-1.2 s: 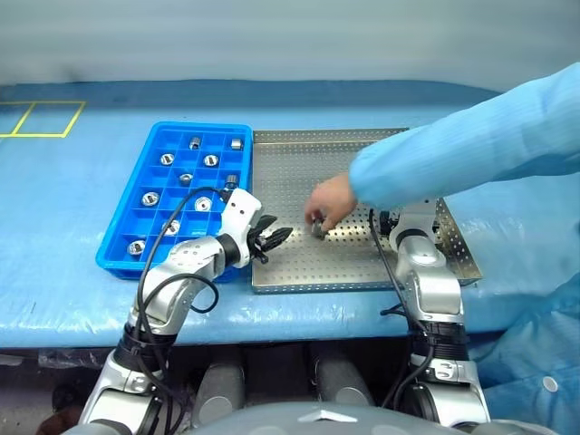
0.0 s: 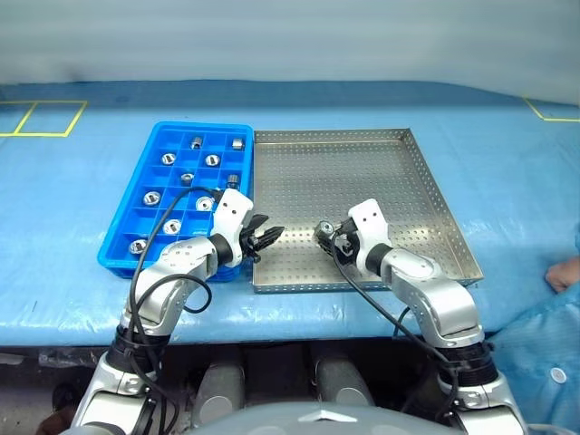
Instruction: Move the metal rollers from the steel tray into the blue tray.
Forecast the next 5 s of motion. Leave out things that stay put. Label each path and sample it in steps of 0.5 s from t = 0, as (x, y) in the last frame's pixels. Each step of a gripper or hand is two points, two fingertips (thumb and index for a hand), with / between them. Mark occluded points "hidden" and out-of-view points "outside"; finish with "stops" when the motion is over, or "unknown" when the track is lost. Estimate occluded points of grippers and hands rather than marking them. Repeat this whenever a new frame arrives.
metal roller: (324, 231) (321, 227) (320, 224) (314, 220) (286, 209) (257, 198) (240, 210) (233, 217) (227, 221) hidden hidden
left gripper: (269, 217)/(285, 227) (266, 215)/(282, 226) (263, 214)/(279, 225) (254, 214)/(271, 224) (220, 216)/(238, 226) (187, 218)/(205, 227) (183, 227)/(203, 235) (207, 213)/(226, 222) (231, 196)/(251, 207) (232, 189)/(260, 206) (229, 188)/(259, 205)
right gripper: (333, 226)/(315, 235) (329, 223)/(311, 231) (326, 219)/(307, 227) (319, 213)/(301, 221) (289, 200)/(273, 210) (259, 187)/(245, 199) (245, 192)/(229, 207) (300, 191)/(274, 211) (357, 188)/(323, 211) (368, 186)/(332, 207) (358, 189)/(324, 211)
human hand: (561, 289)/(551, 283) (561, 290)/(551, 283) (561, 291)/(552, 283) (562, 292)/(553, 285) (565, 297)/(556, 290) (569, 302)/(560, 295) (578, 315)/(570, 308) (573, 308)/(565, 301) (566, 291)/(557, 288) (555, 257)/(550, 271) outside

